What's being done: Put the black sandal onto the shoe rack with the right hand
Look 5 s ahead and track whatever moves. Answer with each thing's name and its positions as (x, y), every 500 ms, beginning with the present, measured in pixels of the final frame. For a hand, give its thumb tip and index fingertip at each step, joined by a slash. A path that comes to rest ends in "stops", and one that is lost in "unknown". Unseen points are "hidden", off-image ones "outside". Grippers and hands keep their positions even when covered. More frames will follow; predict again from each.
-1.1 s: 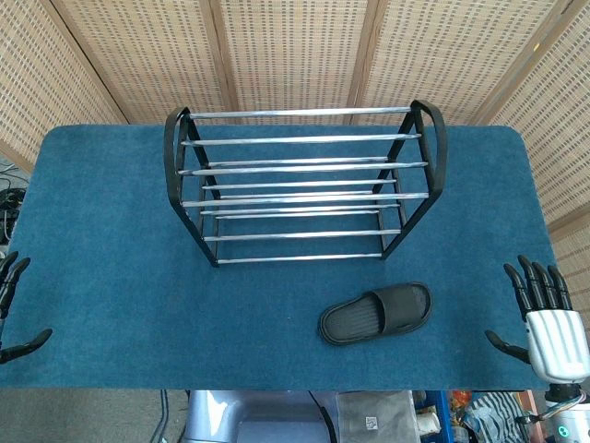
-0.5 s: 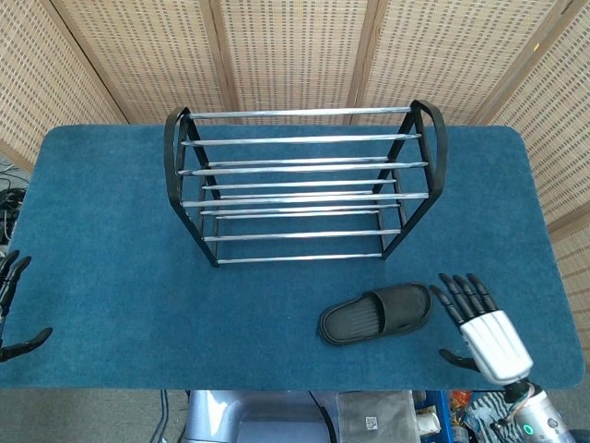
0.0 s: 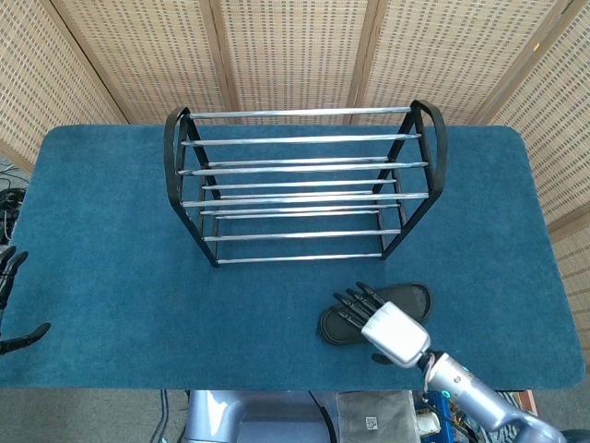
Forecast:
black sandal: (376, 314) (376, 314) (376, 313) (377, 312) (369, 315) (339, 333) (322, 292) (317, 253) (316, 230) (315, 225) (311, 226)
left robot hand: (50, 324)/(28, 253) (48, 323)/(25, 251) (50, 323)/(28, 252) (51, 323)/(29, 252) (52, 324)/(31, 252) (50, 321)/(28, 250) (50, 315)/(28, 244) (53, 311)/(33, 241) stops
right robot hand: (372, 356)/(332, 309) (354, 342)/(319, 302) (349, 339)/(322, 301) (347, 336)/(324, 302) (337, 347)/(314, 318) (317, 380)/(289, 361) (310, 342)/(281, 332) (307, 298)/(278, 291) (307, 278)/(277, 270) (309, 273)/(275, 262) (313, 292)/(282, 283)

